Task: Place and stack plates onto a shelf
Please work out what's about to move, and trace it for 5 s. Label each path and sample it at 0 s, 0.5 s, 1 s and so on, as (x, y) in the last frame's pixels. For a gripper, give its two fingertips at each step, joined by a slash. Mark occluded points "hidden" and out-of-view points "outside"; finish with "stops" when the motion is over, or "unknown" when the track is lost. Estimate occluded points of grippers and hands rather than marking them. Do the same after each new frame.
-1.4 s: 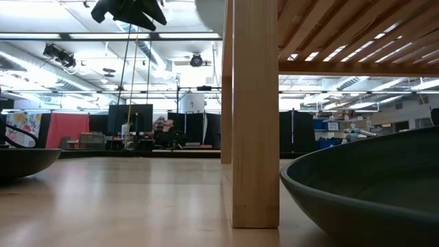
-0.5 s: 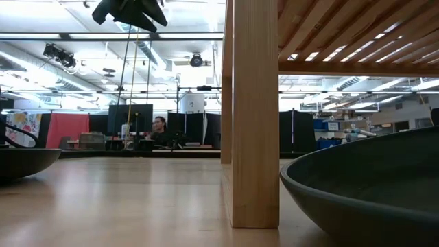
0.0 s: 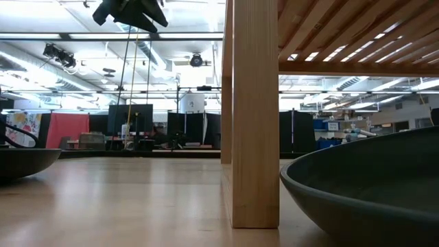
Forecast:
robot's left gripper: (158, 31)/(167, 25) (158, 31)/(167, 25) (158, 31)/(167, 25) (158, 31)/(167, 25) (158, 31)/(167, 25) (158, 31)/(167, 25) (158, 31)/(167, 25) (153, 41)/(161, 35) (146, 45)/(145, 37) (129, 48)/(121, 39) (103, 100)/(88, 94)
robot's right gripper: outside outside outside outside outside outside outside/(427, 22) (404, 17)/(394, 33) (395, 17)/(386, 32) stops

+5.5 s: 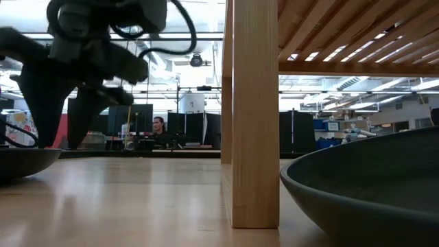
dark green plate: (22, 163) (22, 163) (25, 164) (24, 164) (19, 162) (19, 103) (27, 15) hidden hidden hidden hidden
robot's left gripper: (75, 145)/(52, 142) (58, 168)/(31, 167) (48, 168)/(39, 167) (41, 167)/(34, 167) (14, 163)/(12, 163) (14, 113)/(13, 113) (55, 28)/(54, 27) outside outside outside outside

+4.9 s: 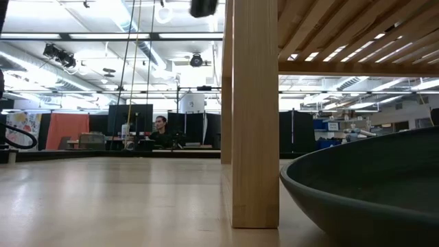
robot's left gripper: outside outside (257, 1)/outside (255, 4)/outside (254, 9)/outside (253, 12)/outside (253, 10)/outside outside outside outside outside

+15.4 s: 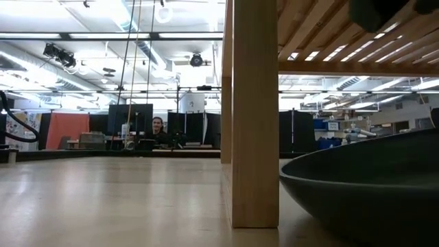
dark green plate: (377, 186) (377, 185) (379, 184) (381, 183) (388, 162) (402, 110) (423, 113) hidden hidden hidden hidden
robot's right gripper: (388, 4)/(377, 24) (388, 4)/(377, 24) (388, 4)/(377, 24) (388, 4)/(377, 24) (388, 4)/(377, 24) (388, 4)/(377, 24) (388, 4)/(377, 24) outside/(389, 18) outside/(410, 7) outside outside

